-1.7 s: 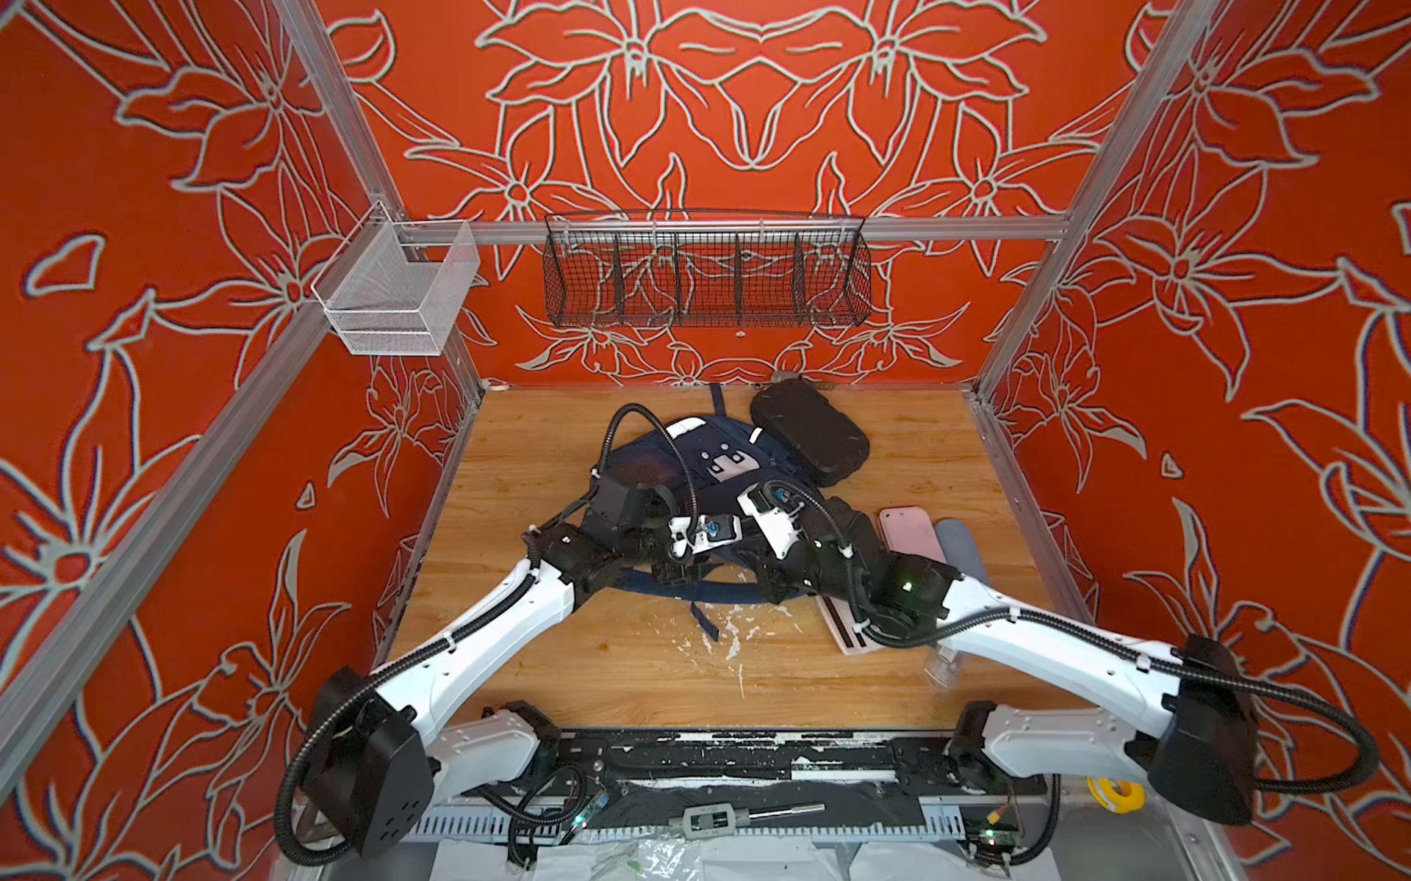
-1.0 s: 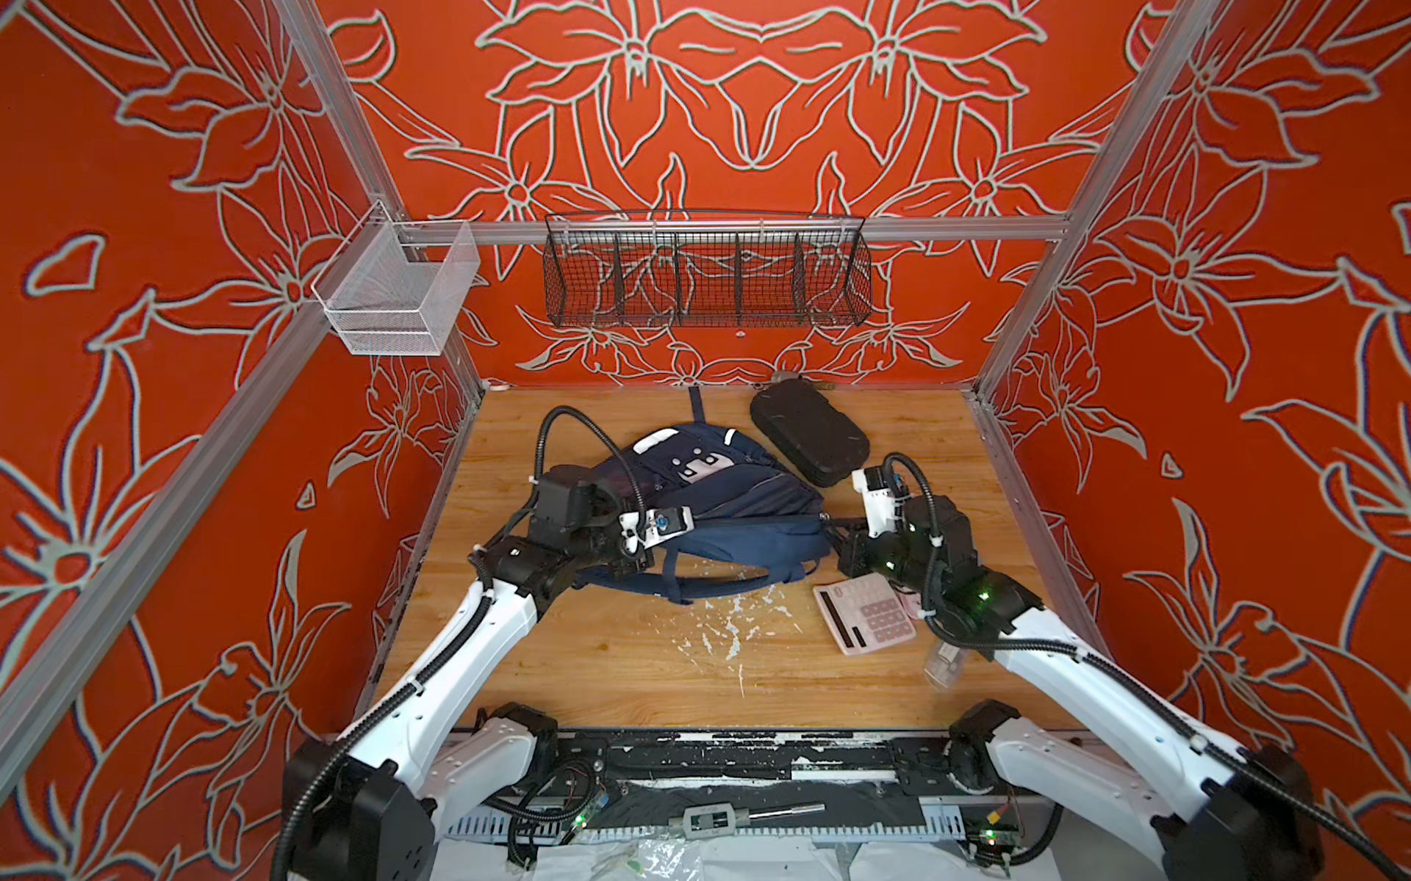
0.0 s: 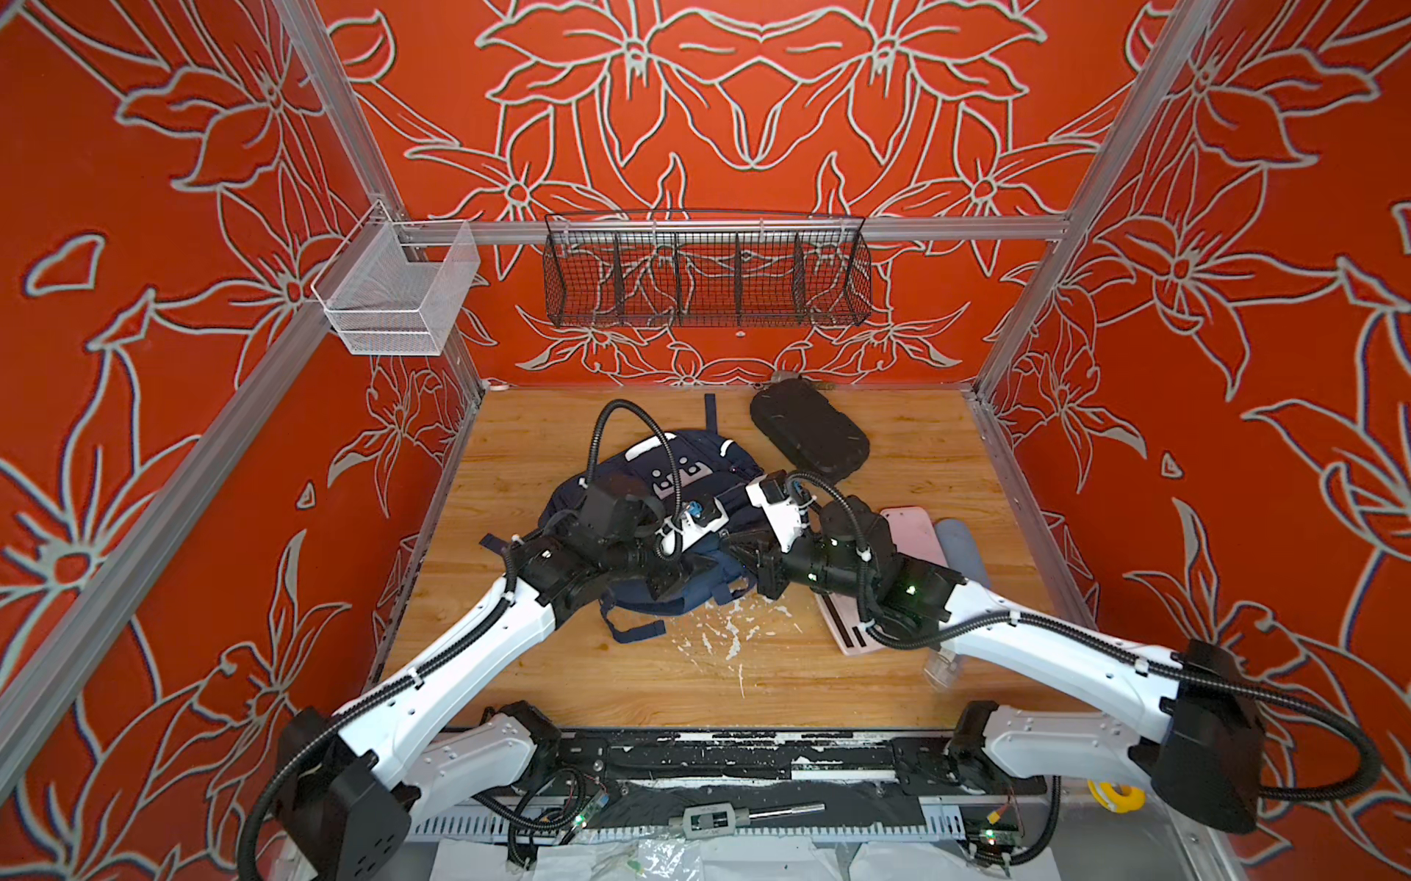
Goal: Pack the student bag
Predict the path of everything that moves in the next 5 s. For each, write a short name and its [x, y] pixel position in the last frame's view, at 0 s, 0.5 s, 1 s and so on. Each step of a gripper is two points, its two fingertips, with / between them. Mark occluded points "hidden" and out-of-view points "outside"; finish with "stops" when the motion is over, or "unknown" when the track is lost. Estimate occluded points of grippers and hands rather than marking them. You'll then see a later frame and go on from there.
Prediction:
navy blue backpack: [655, 522] [660, 530] [679, 500] [694, 509] [692, 504] [695, 514] [697, 523] [699, 529] [699, 529] [699, 518] [683, 514]
left gripper: [703, 566]/[701, 573] [673, 593]/[671, 599] [639, 570]/[637, 577] [688, 581]/[686, 588] [719, 564]/[714, 570] [720, 577]/[715, 582] [722, 589]/[716, 594] [721, 599]/[715, 604] [717, 606]/[710, 610] [718, 593]/[712, 597] [695, 557]/[690, 561]
right gripper: [728, 548]/[730, 542] [765, 528]/[768, 521] [774, 524]/[776, 518] [752, 531]/[754, 524] [794, 515]/[796, 509] [800, 513]/[802, 506] [806, 510]/[808, 504] [810, 516]/[812, 510] [811, 535]/[814, 529] [804, 521]/[806, 514] [792, 491]/[792, 485]

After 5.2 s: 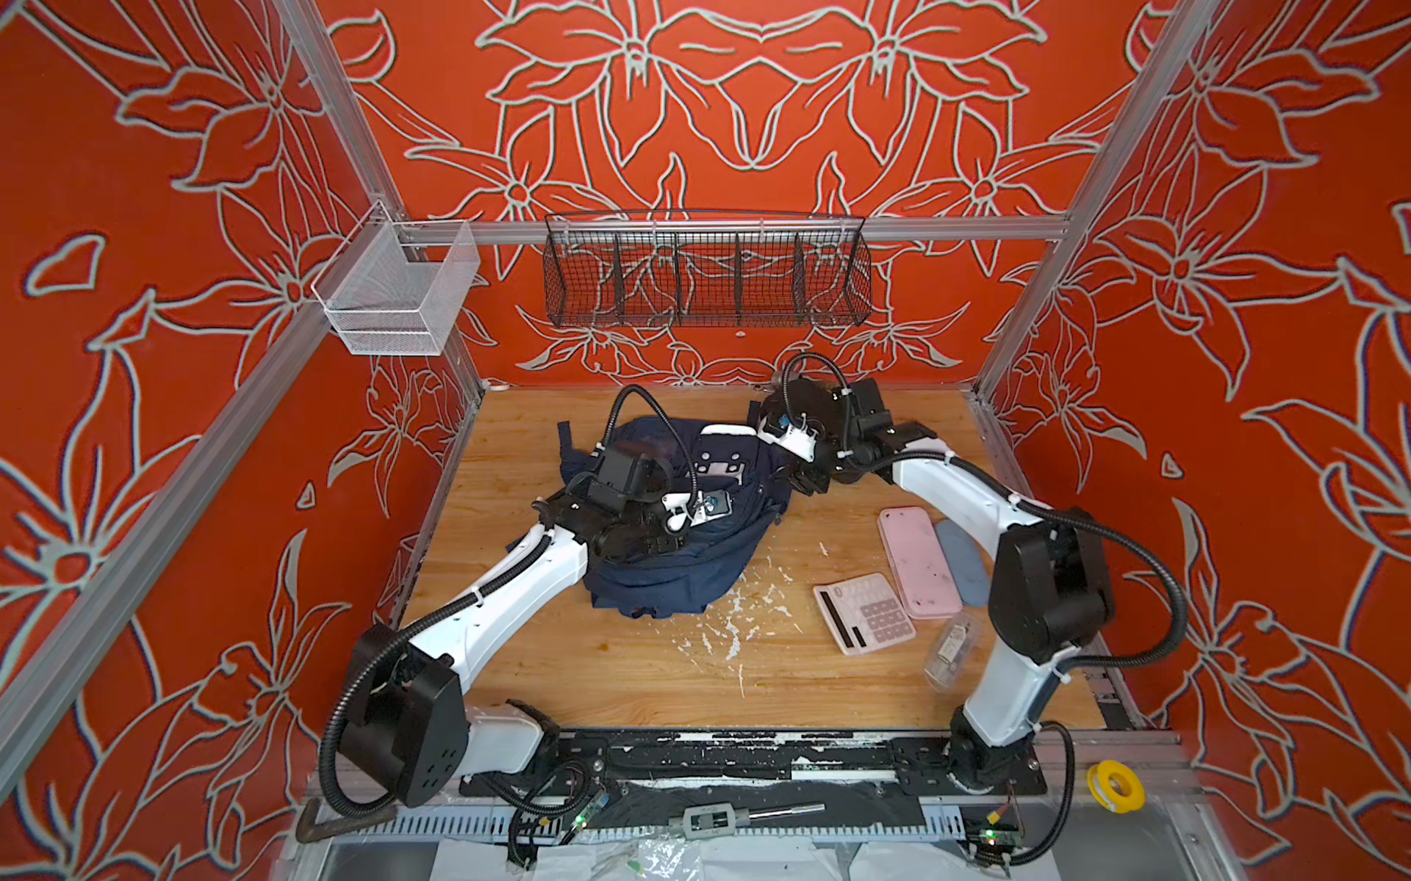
left gripper: [683, 540]/[679, 544] [678, 532]/[673, 536] [672, 524]/[667, 529] [668, 520]/[664, 524] [668, 520]/[664, 524] [667, 519]/[663, 523] [666, 516]/[661, 521] [654, 511]/[650, 516] [638, 508]/[633, 513] stops
right gripper: [787, 478]/[785, 471] [781, 483]/[779, 476] [775, 488]/[773, 482] [771, 490]/[769, 484] [769, 489]/[767, 482] [767, 488]/[765, 481] [764, 488]/[762, 481] [760, 484]/[758, 477] [753, 477]/[751, 471] [745, 478]/[742, 471] [742, 483]/[740, 476]

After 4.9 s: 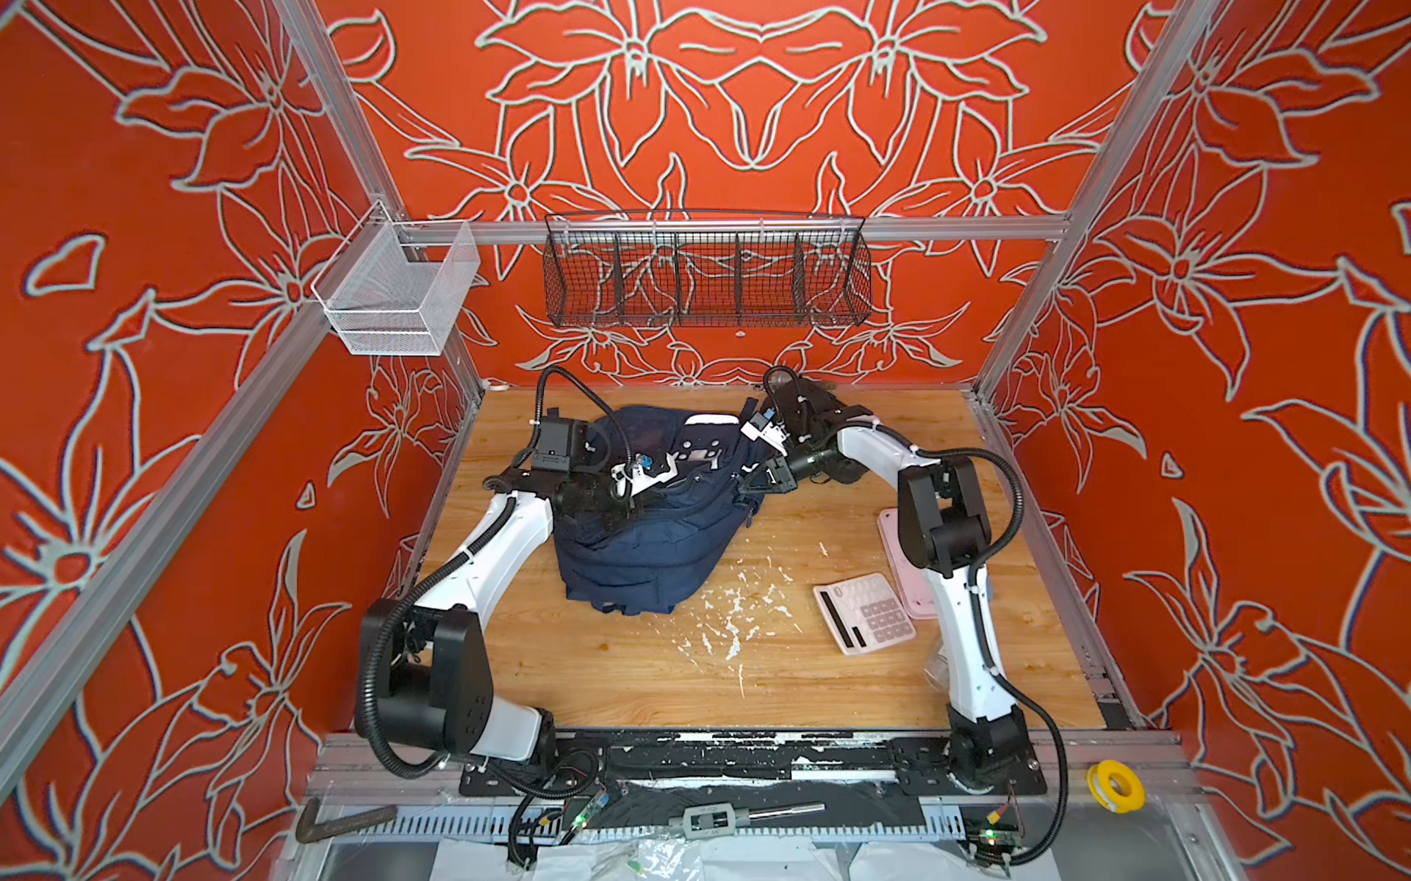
navy blue backpack: [655, 504] [653, 504] [650, 508] [663, 507] [663, 509] [662, 521] [673, 530] [674, 513] [675, 502] [675, 498] [686, 496]
left gripper: [633, 513]/[628, 518] [633, 513]/[628, 518] [641, 509]/[637, 513] [683, 472]/[678, 476] [691, 471]/[686, 475] [697, 462]/[692, 466] [716, 438]/[712, 443] [722, 410]/[719, 417] [712, 397]/[710, 403] [716, 389]/[714, 396] [733, 380]/[729, 388]
right gripper: [743, 485]/[741, 478] [741, 478]/[739, 472] [737, 466]/[737, 459] [740, 459]/[740, 452] [731, 470]/[732, 463] [730, 469]/[732, 463] [741, 471]/[744, 464] [724, 517]/[726, 510] [733, 517]/[735, 511] [726, 515]/[728, 508] [719, 519]/[721, 512]

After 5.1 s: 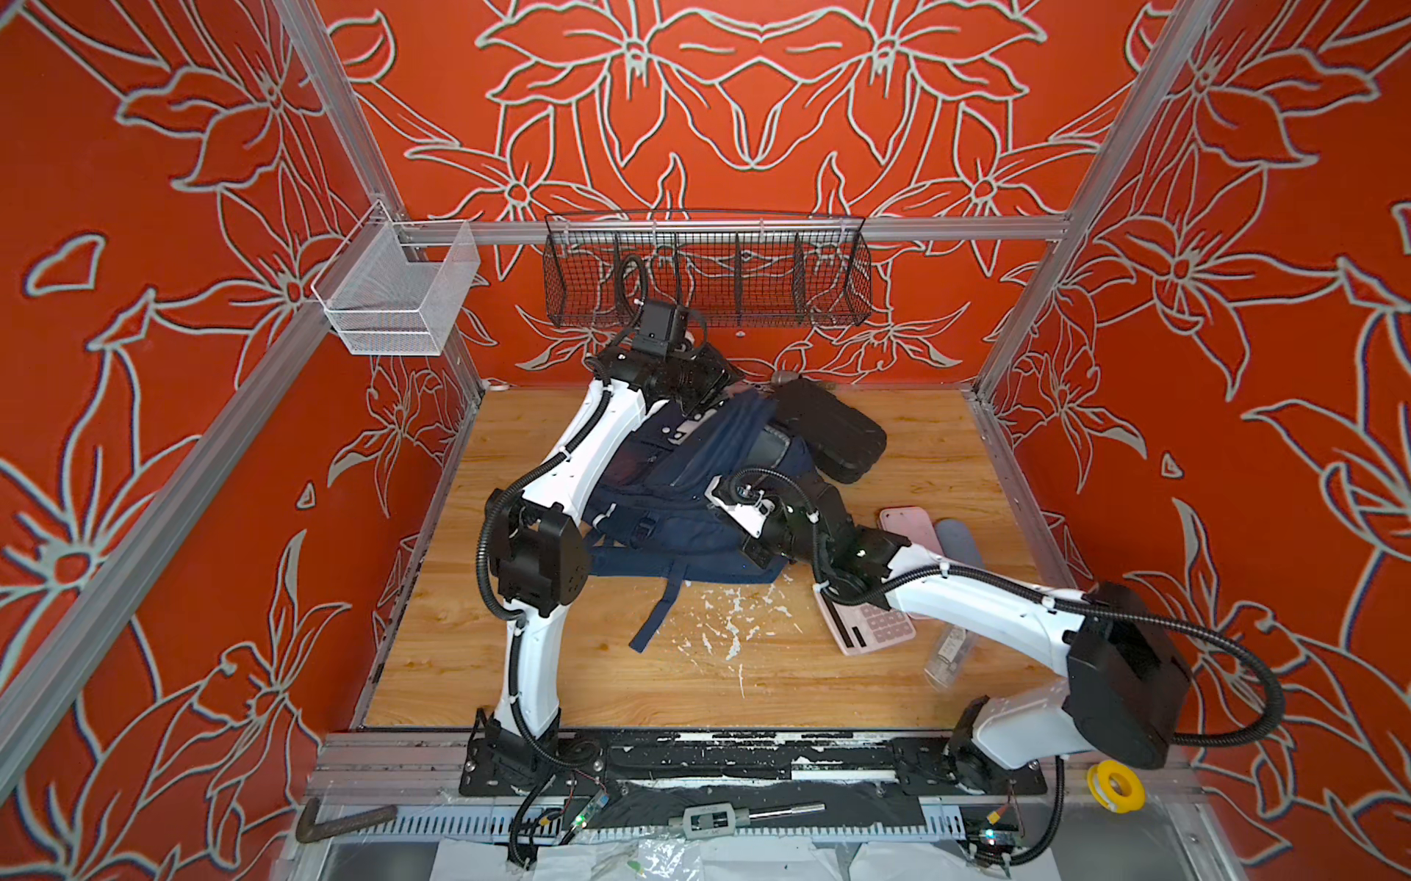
navy blue backpack: [690, 496] [694, 513] [694, 518] [693, 518] [691, 511] [690, 501] [688, 491] [679, 482] [677, 471] [683, 452] [682, 450]
left gripper: [739, 377]/[734, 385] [743, 408]/[738, 421] [739, 476]/[719, 485] [731, 476]/[719, 481] [722, 461]/[715, 466] [713, 436]/[708, 441] [705, 411]/[702, 417] [690, 400]/[688, 407] [703, 385]/[701, 392] [712, 381]/[710, 388] [713, 376]/[711, 383]
right gripper: [719, 520]/[721, 513] [727, 536]/[730, 529] [736, 546]/[739, 540] [738, 545]/[740, 538] [731, 533]/[734, 526] [720, 515]/[722, 508] [708, 496]/[710, 490] [692, 483]/[694, 476] [690, 465]/[692, 458] [668, 469]/[672, 465] [643, 464]/[648, 460]

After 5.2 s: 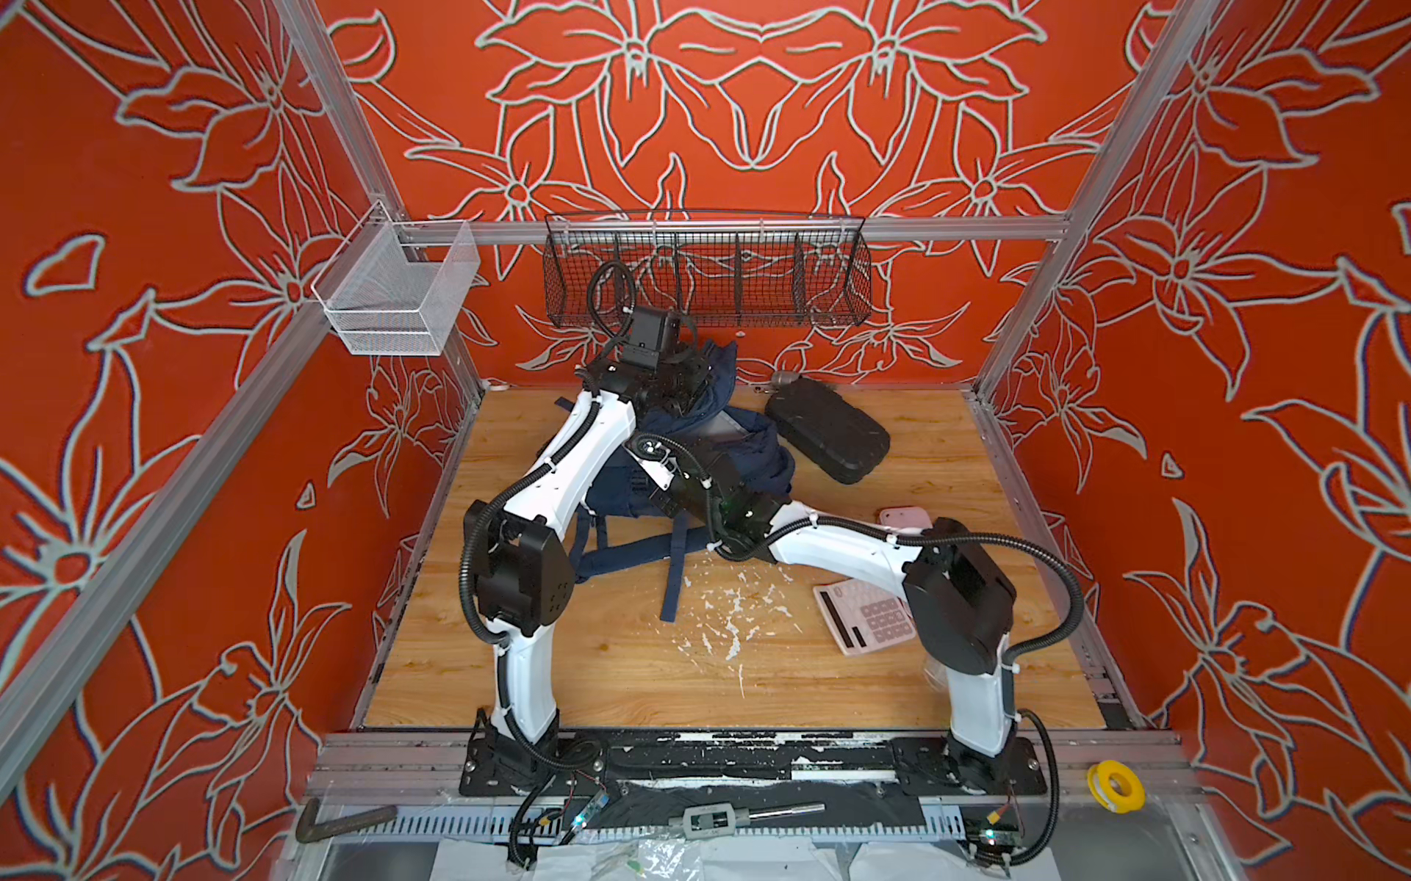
navy blue backpack: [681, 449] [681, 454] [689, 468] [671, 489] [663, 497] stops
pink pencil case: [919, 562] [919, 562] [919, 562] [919, 562] [919, 562] [919, 562] [919, 562] [919, 562] [888, 549] [875, 543] [875, 542]
left gripper: [714, 374]/[712, 381] [717, 377]/[714, 383] [668, 405]/[665, 412] [664, 436]/[660, 443] [666, 454]/[662, 461] [669, 463]/[664, 470] stops
right gripper: [633, 463]/[637, 458] [626, 480]/[631, 474] [637, 549]/[639, 542] [771, 495]/[774, 478] [836, 519]/[844, 496] [868, 546]/[881, 521] [877, 550]/[889, 525] [886, 555]/[897, 529] [856, 538]/[894, 530] [851, 545]/[897, 543] [854, 556]/[901, 551]

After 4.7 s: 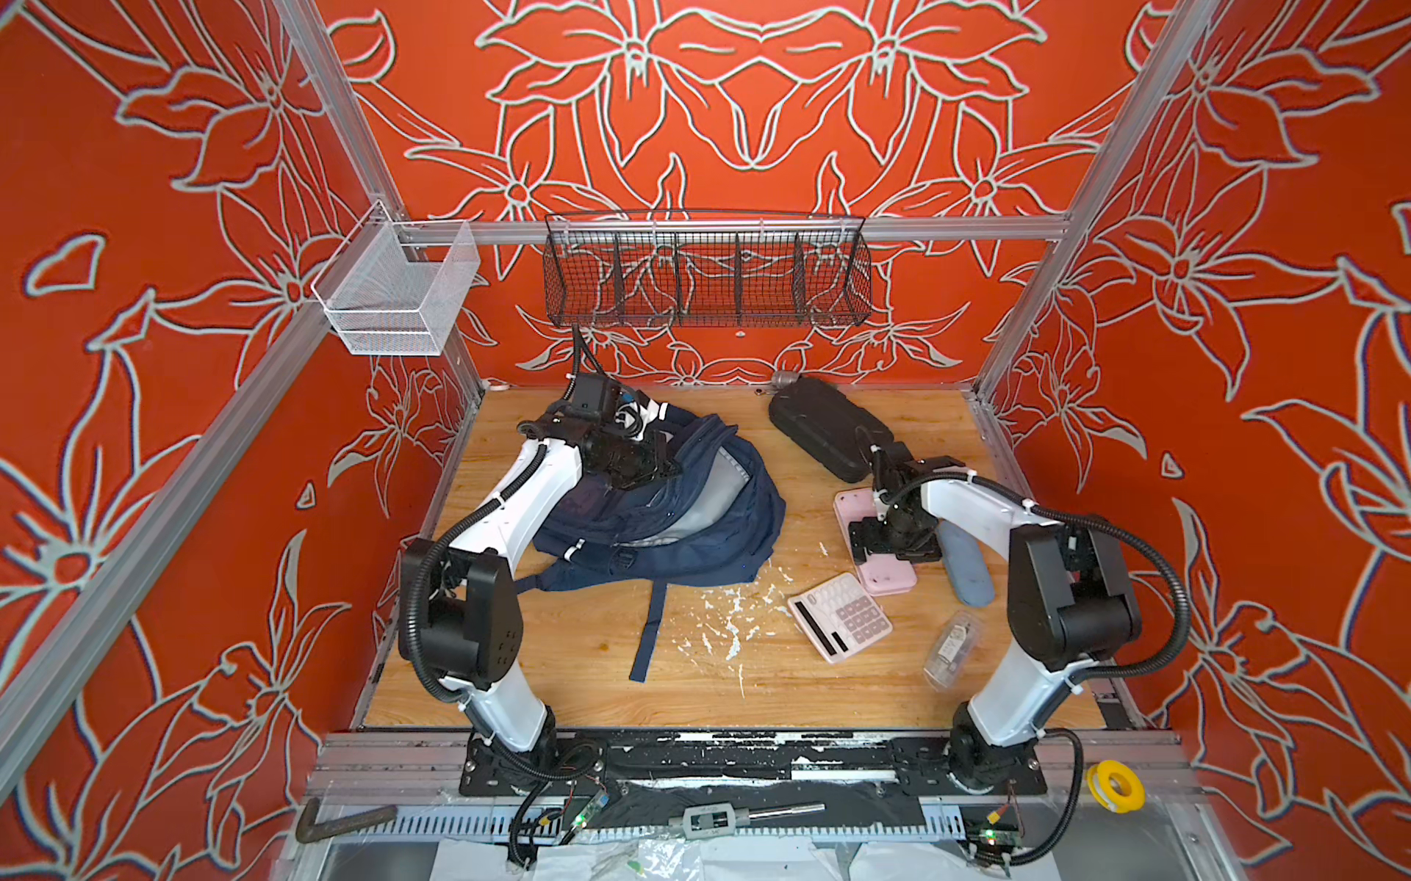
pink pencil case: [875, 542] [875, 542] [873, 537] [873, 537] [873, 535] [873, 533] [821, 487] [767, 463] [740, 478] [719, 496] [692, 513]
right gripper: [855, 555]/[900, 551] [853, 557]/[902, 551] [844, 539]/[889, 532] [835, 529]/[880, 522] [850, 558]/[898, 550] [853, 562]/[902, 553] [816, 521]/[857, 505] [764, 498]/[801, 478] [729, 507]/[765, 489] [703, 515]/[736, 502] [695, 529]/[721, 539]

